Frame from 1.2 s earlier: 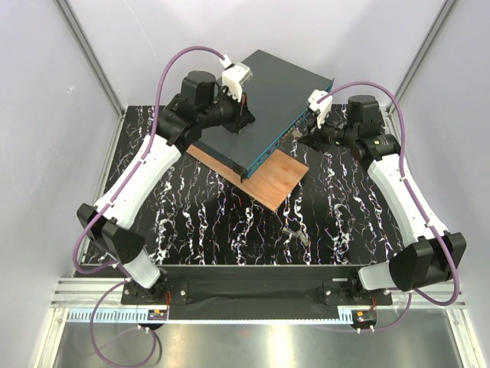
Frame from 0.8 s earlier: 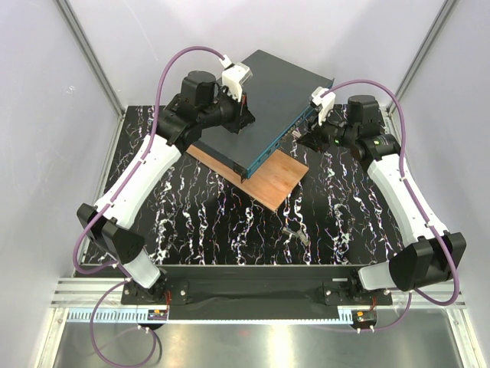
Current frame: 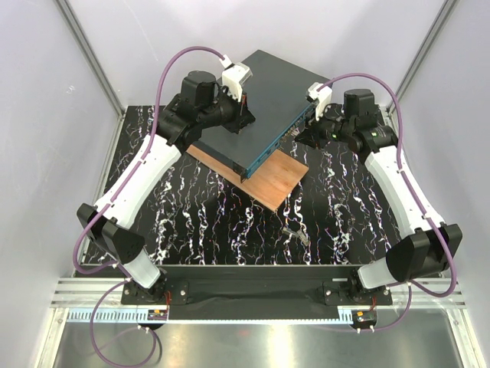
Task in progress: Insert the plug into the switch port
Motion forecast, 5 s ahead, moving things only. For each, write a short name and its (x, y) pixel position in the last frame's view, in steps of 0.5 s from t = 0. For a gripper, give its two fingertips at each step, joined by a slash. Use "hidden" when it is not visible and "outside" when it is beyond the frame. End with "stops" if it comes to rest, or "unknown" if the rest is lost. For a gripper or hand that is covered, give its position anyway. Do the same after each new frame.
robot's right gripper: (296, 138)/(297, 136) (295, 138)/(297, 136) (295, 137)/(297, 136) (291, 135)/(292, 133) (290, 137)/(299, 126) (296, 147)/(308, 130) (305, 142)/(305, 142) (297, 134)/(297, 134) (294, 133)/(294, 133) (292, 132)/(292, 132) (297, 133)/(297, 133)

